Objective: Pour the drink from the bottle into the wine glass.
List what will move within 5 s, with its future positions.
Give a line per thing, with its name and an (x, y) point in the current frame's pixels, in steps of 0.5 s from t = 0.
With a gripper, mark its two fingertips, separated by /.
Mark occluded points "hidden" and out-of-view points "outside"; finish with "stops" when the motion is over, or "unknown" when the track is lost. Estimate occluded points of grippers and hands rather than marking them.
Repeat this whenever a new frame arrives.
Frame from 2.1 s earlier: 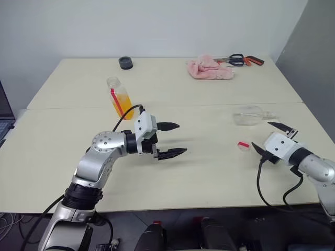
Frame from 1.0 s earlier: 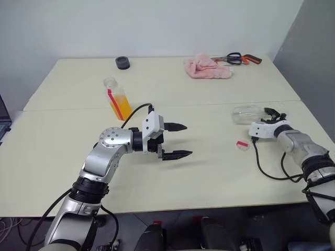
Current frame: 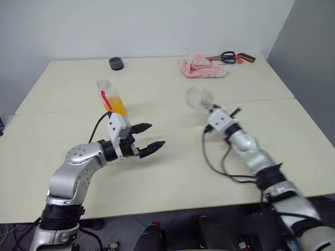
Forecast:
clear wine glass: (202, 101) (166, 106) (164, 105) (164, 105) (167, 104) (167, 104) (170, 104) stops
left gripper: (152, 125)/(165, 141) (133, 121)/(150, 135) (129, 115)/(146, 131) (129, 111)/(145, 128) (130, 111)/(146, 129) (132, 112)/(148, 129) (110, 110)/(129, 121) (87, 108)/(110, 113) (97, 102)/(118, 108) (102, 96)/(122, 101) (106, 90)/(123, 94)
right gripper: (210, 105)/(208, 109) (171, 117)/(168, 120) (168, 115)/(165, 118) (168, 116)/(163, 120) (172, 118)/(159, 131) (176, 128)/(165, 143) (177, 133)/(168, 151) (178, 137)/(171, 159) (177, 132)/(170, 155) (179, 123)/(169, 147) (179, 121)/(169, 144)

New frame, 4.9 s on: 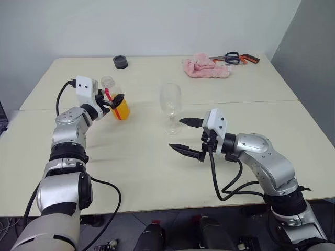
orange drink bottle with red stripe: (116, 99) (125, 98) (144, 91) (156, 81) (156, 73) (154, 69) (154, 66) (156, 65) (154, 63) (154, 61) (153, 59)
left gripper: (105, 90)/(124, 94) (117, 89)/(130, 93) (139, 84)/(150, 91) (153, 75)/(161, 85) (157, 62)/(161, 78) (160, 61)/(159, 77) (160, 60)/(158, 76) (163, 60)/(160, 75) (161, 56)/(157, 72) (161, 55)/(156, 70) (160, 52)/(155, 68)
right gripper: (179, 121)/(169, 144) (182, 117)/(171, 140) (189, 107)/(176, 130) (193, 101)/(177, 121) (193, 97)/(175, 116) (190, 98)/(171, 115) (197, 95)/(178, 113) (203, 97)/(186, 117) stops

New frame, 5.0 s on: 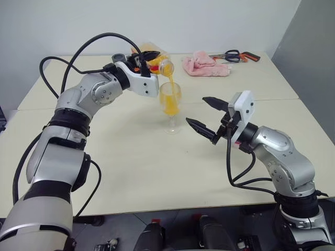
orange drink bottle with red stripe: (153, 59) (149, 58) (147, 56) (147, 53) (149, 53) (149, 53) (147, 52) (148, 59) (121, 70) (102, 102) (103, 108)
left gripper: (160, 52)/(155, 68) (157, 52)/(151, 67) (155, 51)/(150, 66) (155, 48)/(150, 63) (158, 47)/(151, 62) (157, 47)/(151, 62) (155, 47)/(149, 62) (154, 50)/(152, 67) (114, 66)/(128, 67) (93, 93)/(106, 95) (91, 101)/(109, 103)
right gripper: (202, 98)/(186, 118) (202, 102)/(186, 122) (200, 102)/(185, 123) (202, 101)/(186, 121) (202, 102)/(186, 122) (202, 102)/(186, 122) (202, 102)/(186, 122) (199, 103)/(184, 123) (189, 112)/(178, 137) (172, 118)/(163, 142) (167, 121)/(157, 146)

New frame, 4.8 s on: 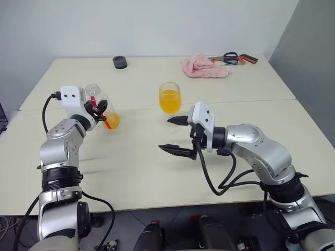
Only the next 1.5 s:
left gripper: (93, 98)/(107, 100) (88, 106)/(113, 107) (82, 119)/(108, 120) (76, 133)/(104, 133)
right gripper: (167, 121)/(158, 146) (166, 121)/(157, 145) (191, 123)/(178, 140) (217, 125)/(199, 134)

